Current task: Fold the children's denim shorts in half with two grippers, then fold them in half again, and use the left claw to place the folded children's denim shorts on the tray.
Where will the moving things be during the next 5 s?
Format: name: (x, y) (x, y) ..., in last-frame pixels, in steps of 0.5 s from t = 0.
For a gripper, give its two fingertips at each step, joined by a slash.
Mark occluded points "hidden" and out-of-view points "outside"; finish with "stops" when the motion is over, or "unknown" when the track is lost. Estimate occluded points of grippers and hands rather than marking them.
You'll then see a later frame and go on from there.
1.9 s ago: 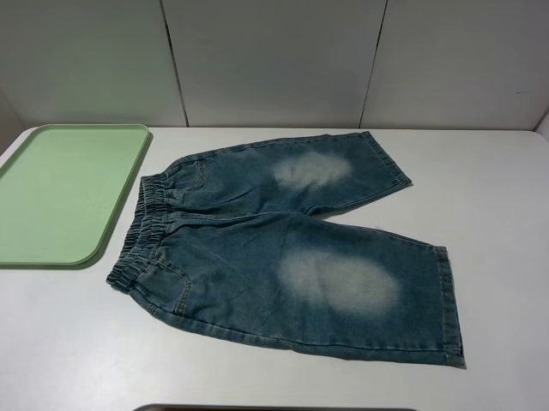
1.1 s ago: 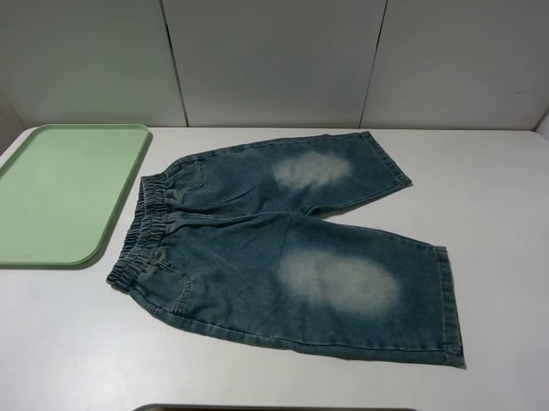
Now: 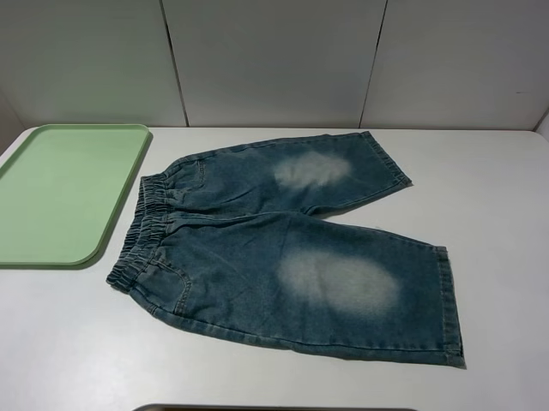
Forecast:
left gripper: outside outside outside outside (44, 152)/(65, 229) (71, 184)/(75, 263) (86, 223)/(75, 304) (94, 227)/(84, 308) (108, 213)/(108, 287) (142, 218)/(144, 283) (143, 218)/(148, 280)
right gripper: outside outside outside outside (523, 199)/(497, 293) (477, 234)/(460, 318) (467, 254)/(454, 334) (442, 274)/(439, 352) (419, 289)/(422, 366) (408, 302)/(414, 376) (402, 308)/(415, 363)

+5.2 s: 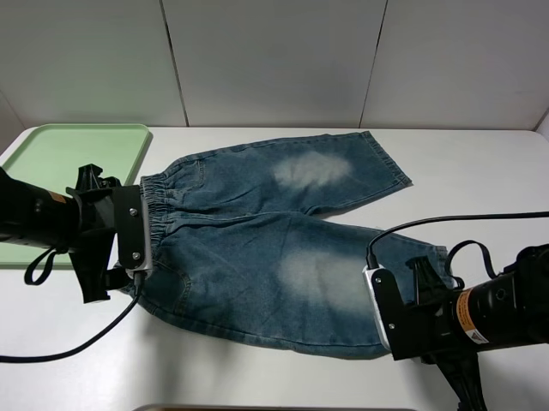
children's denim shorts: (291, 248) (291, 247) (291, 245) (291, 245) (291, 245) (291, 245) (291, 244) (290, 238) (290, 214) (281, 190) (273, 182)
left gripper: (143, 218)/(149, 278) (148, 234)/(149, 290) (152, 250)/(149, 301) (154, 249)/(154, 297) (156, 258)/(155, 290) (158, 268)/(157, 284) (160, 269)/(159, 278) (163, 259)/(162, 267) (161, 225)/(162, 233) (147, 190)/(148, 198) (148, 183)/(148, 191)
right gripper: (400, 312)/(416, 356) (405, 318)/(416, 346) (411, 324)/(416, 335) (409, 324)/(413, 333) (409, 324)/(413, 333) (409, 324)/(413, 333) (409, 322)/(413, 332) (406, 305)/(410, 314) (398, 237)/(399, 246) (385, 174)/(387, 182) (367, 148)/(369, 155)

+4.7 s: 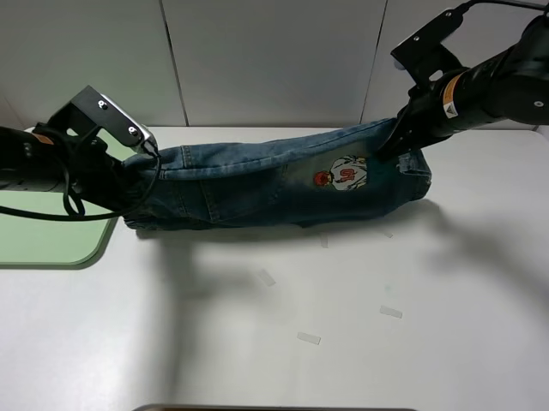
children's denim shorts: (277, 182) (271, 182) (267, 180) (266, 182) stops
left gripper: (142, 178)/(142, 186) (151, 186)/(151, 193) (149, 176)/(149, 184) (132, 127)/(136, 151) (109, 64)/(115, 96) outside outside outside outside outside outside
right gripper: (380, 151)/(383, 158) (359, 146)/(362, 153) (353, 154)/(357, 161) (360, 93)/(367, 111) (373, 30)/(382, 54) outside outside outside outside outside outside

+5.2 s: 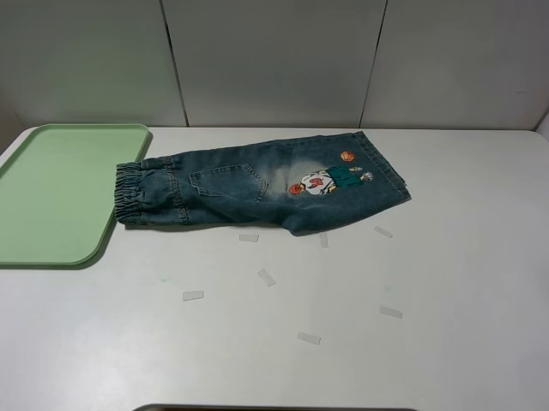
children's denim shorts: (265, 184) (265, 184) (265, 184) (265, 184) (265, 184) (265, 184) (264, 184) (272, 185) (308, 183) (332, 181) (299, 183)
right gripper: outside outside (387, 94)/(412, 94) (383, 115)/(414, 115) (375, 149)/(418, 148) (363, 165)/(405, 166) (347, 170)/(383, 173) (366, 174)/(383, 179) (406, 162)/(413, 166) (401, 148)/(407, 151) (306, 153)/(312, 156)

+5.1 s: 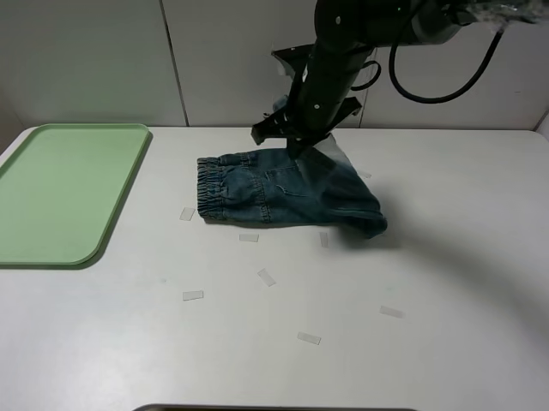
children's denim shorts: (294, 183) (285, 190) (281, 194) stops
right gripper: (291, 154)/(297, 157) (215, 160)/(228, 158) (160, 150)/(180, 146) (150, 106)/(174, 104) (302, 127)/(329, 129) (471, 146)/(503, 155) outside outside outside outside outside

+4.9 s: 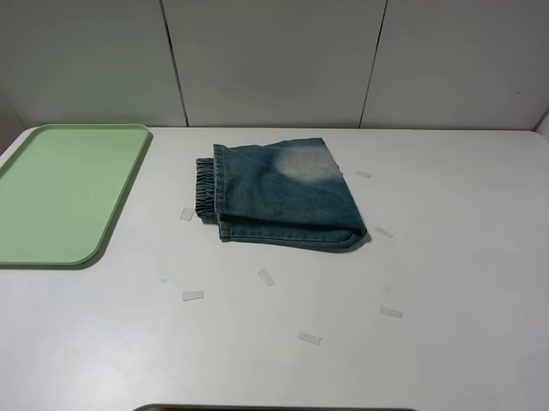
left gripper: outside outside outside (30, 183)/(27, 196) (122, 177)/(96, 194) (199, 174)/(153, 193) (213, 180)/(170, 198) (224, 176)/(187, 200) (234, 168)/(192, 184) (225, 160)/(183, 177) (225, 168)/(183, 186)

